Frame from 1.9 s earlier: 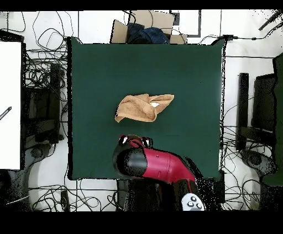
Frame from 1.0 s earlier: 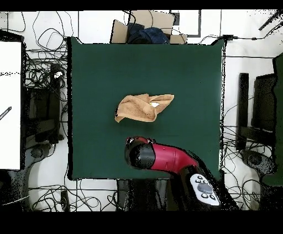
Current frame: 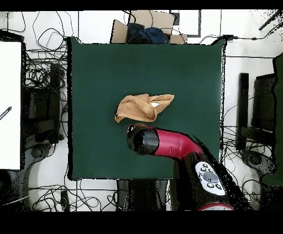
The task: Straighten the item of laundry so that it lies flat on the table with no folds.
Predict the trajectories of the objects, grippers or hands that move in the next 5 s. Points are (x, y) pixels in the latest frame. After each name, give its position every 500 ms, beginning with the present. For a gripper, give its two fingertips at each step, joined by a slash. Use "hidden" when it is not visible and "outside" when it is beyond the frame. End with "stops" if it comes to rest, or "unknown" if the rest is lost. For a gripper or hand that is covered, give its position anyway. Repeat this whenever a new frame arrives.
gripper: (137, 129)/(146, 129) (138, 126)/(147, 126) (140, 118)/(149, 119) (141, 121)/(149, 122) (140, 123)/(148, 124) (141, 120)/(150, 120) (143, 114)/(152, 115) (145, 114)/(153, 114) (144, 113)/(152, 114) (146, 110)/(154, 110) (148, 102)/(157, 102)

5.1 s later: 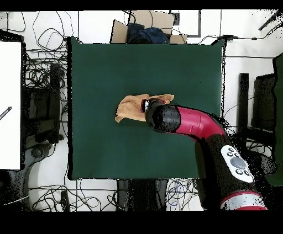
tan towel: (141, 107) (141, 107) (141, 107) (141, 107) (141, 107) (141, 107) (141, 107) (141, 107) (142, 105) (144, 104) (148, 103)
gripper: (148, 102)/(157, 102) (148, 100)/(157, 101) (149, 102)/(158, 103) (151, 103)/(160, 104) (150, 103)/(158, 104) (146, 107)/(154, 107) (150, 106)/(150, 106) (151, 105)/(151, 105) (151, 104)/(151, 104) (154, 105)/(154, 105) (155, 106)/(155, 106)

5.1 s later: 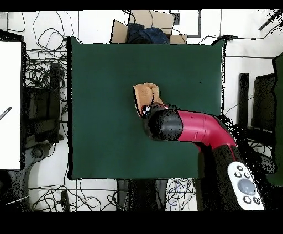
tan towel: (148, 103) (147, 106) (146, 111) (146, 112) (146, 113) (146, 114) (135, 118) (127, 122) (123, 125) (114, 133) (115, 135)
gripper: (156, 107)/(156, 107) (158, 109)/(158, 109) (160, 107)/(160, 107) (160, 107)/(160, 107) (162, 110)/(162, 110) (158, 116)/(158, 116) (141, 121)/(141, 121) (135, 123)/(135, 123) (123, 129)/(123, 129) (106, 137)/(106, 137) (103, 141)/(103, 141)

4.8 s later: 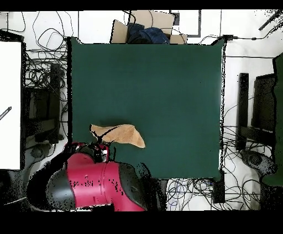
tan towel: (112, 137) (119, 131) (122, 123) (123, 120) stops
gripper: (103, 141)/(103, 141) (110, 139)/(110, 139) (133, 126)/(133, 126) (135, 128)/(135, 128) (138, 135)/(138, 135) (153, 131)/(153, 131) (154, 127)/(154, 127) (131, 126)/(132, 126) (123, 130)/(133, 130) (119, 131)/(129, 130) (120, 133)/(129, 132)

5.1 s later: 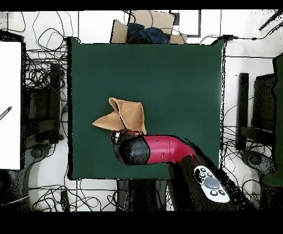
gripper: (121, 133)/(131, 132) (132, 130)/(141, 131) (126, 134)/(135, 134) (122, 135)/(130, 135) (119, 139)/(128, 139) (119, 140)/(128, 141) (127, 137)/(136, 137) (128, 135)/(136, 136) (125, 134)/(134, 135) stops

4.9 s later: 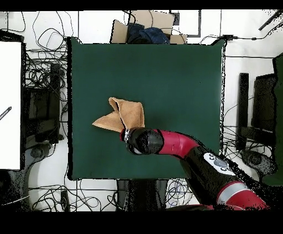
gripper: (124, 133)/(132, 134) (124, 134)/(132, 134) (122, 134)/(130, 134) (121, 134)/(129, 134) (121, 134)/(130, 133) (123, 131)/(132, 130) (123, 129)/(131, 129) (123, 129)/(130, 129) (127, 129)/(127, 129) (129, 126)/(130, 126) (127, 126)/(135, 126)

